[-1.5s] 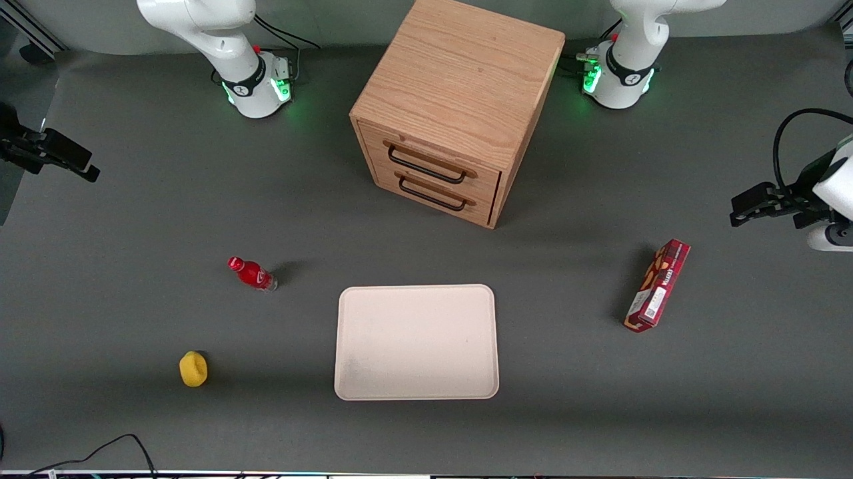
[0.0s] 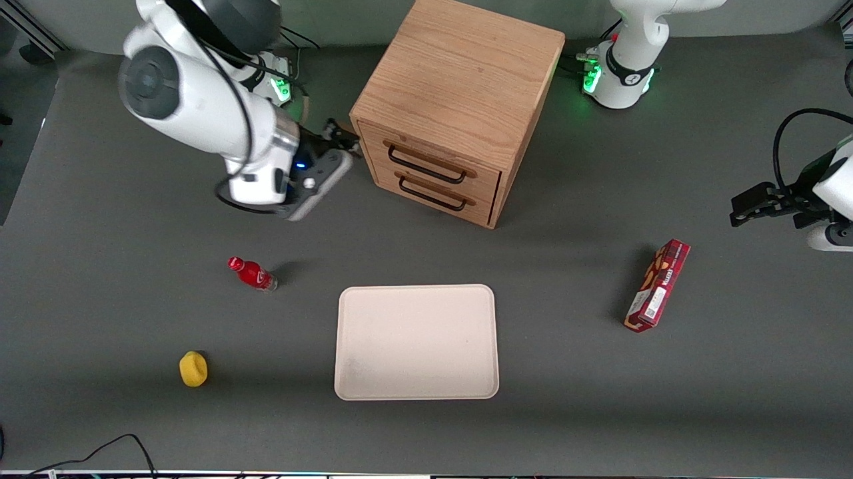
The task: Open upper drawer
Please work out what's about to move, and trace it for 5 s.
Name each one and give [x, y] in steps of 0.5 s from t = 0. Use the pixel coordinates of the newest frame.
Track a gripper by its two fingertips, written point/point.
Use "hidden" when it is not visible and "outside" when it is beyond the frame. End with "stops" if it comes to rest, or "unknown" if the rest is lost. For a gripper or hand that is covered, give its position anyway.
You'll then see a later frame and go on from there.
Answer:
wooden upper drawer with black handle: [453, 101] [453, 101] [453, 101] [453, 101] [448, 112] [443, 124] [433, 146] [424, 168] [415, 186] [407, 205] [405, 209]
left gripper: [356, 149]/[360, 138] [402, 141]/[418, 146] [415, 148]/[432, 155] [419, 160]/[434, 165] [416, 173]/[429, 178] [411, 187]/[422, 191] [393, 203]/[408, 209] [372, 218]/[390, 226] [354, 232]/[372, 240] [335, 246]/[354, 254] [270, 232]/[283, 233]

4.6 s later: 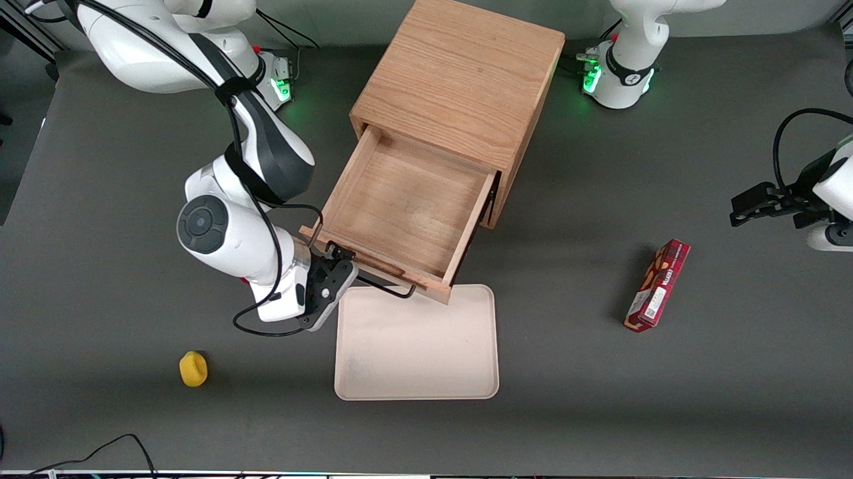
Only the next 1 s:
left gripper: [332, 249]/[350, 257] [256, 228]/[267, 228] [179, 207]/[184, 199]

